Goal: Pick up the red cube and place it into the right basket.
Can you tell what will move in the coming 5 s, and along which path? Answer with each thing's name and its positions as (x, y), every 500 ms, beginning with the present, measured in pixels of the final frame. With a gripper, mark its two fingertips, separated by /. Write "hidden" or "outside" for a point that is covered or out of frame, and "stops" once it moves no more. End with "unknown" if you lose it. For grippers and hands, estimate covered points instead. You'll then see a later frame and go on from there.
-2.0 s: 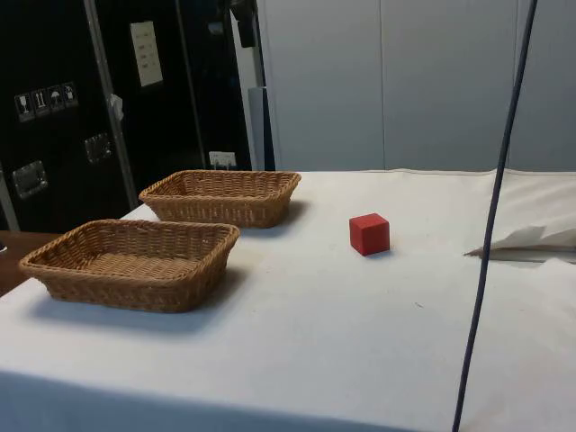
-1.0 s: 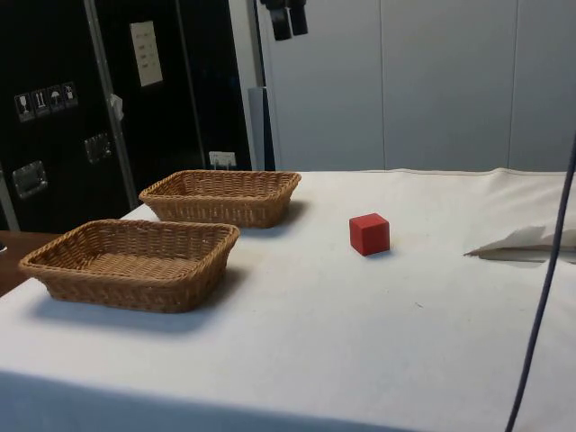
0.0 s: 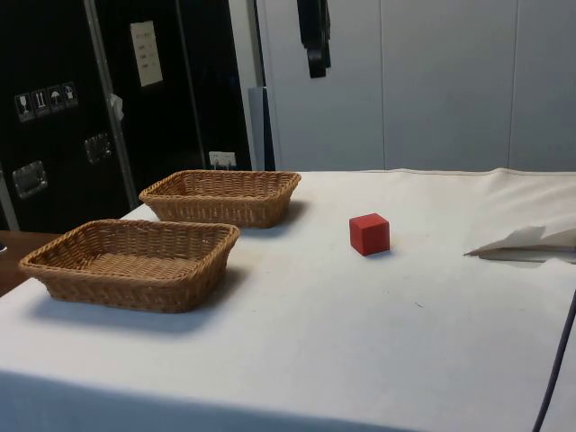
black robot gripper: (318, 77)/(324, 67) (333, 110)/(333, 98) (353, 144)/(347, 131) (370, 177)/(358, 161) (377, 196)/(362, 179) (383, 212)/(365, 193) (381, 225)/(364, 204) (379, 237)/(363, 215) (382, 250)/(365, 229) (381, 250)/(364, 229) (378, 246)/(365, 228)

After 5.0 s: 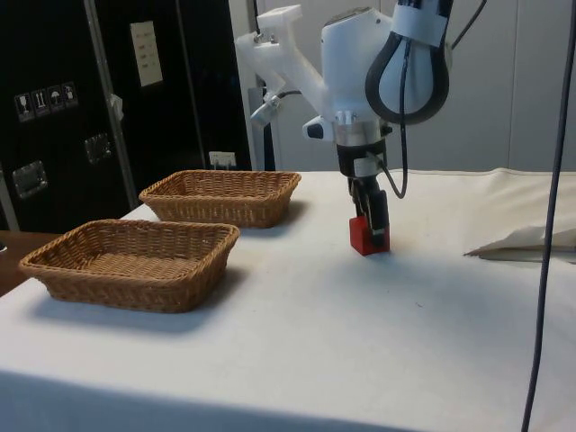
red cube: (369, 234) (369, 232) (356, 209) (343, 186) (328, 162) (314, 141) (305, 134) (286, 132) (268, 134) (260, 134) (256, 135)
black robot gripper: (378, 246)/(365, 228) (375, 244)/(367, 230) (361, 221)/(355, 209) (347, 198)/(342, 188) (330, 173)/(328, 164) (315, 151)/(314, 144) (305, 144)/(307, 137) (285, 143)/(289, 136) (266, 143)/(273, 137) (258, 143)/(265, 138) (253, 144)/(261, 139)

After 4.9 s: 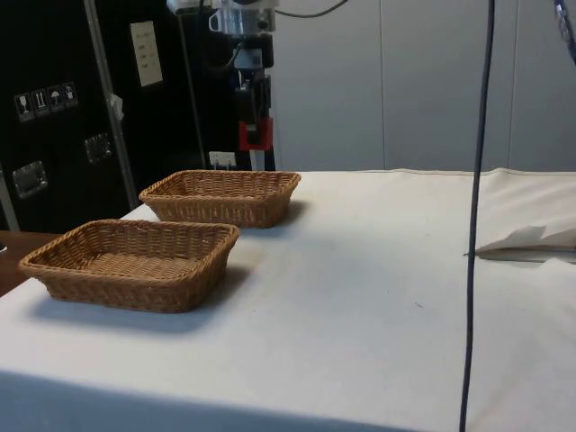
red cube: (256, 134) (258, 140) (253, 154) (246, 170) (238, 185) (236, 189) stops
black robot gripper: (253, 143)/(261, 138) (254, 149)/(264, 144) (248, 164)/(259, 157) (240, 180)/(252, 172) (232, 193)/(245, 185) (230, 195)/(245, 187) (225, 191)/(246, 179) (219, 182)/(245, 169) (208, 174)/(235, 162) (194, 173)/(222, 160) (182, 179)/(212, 164)

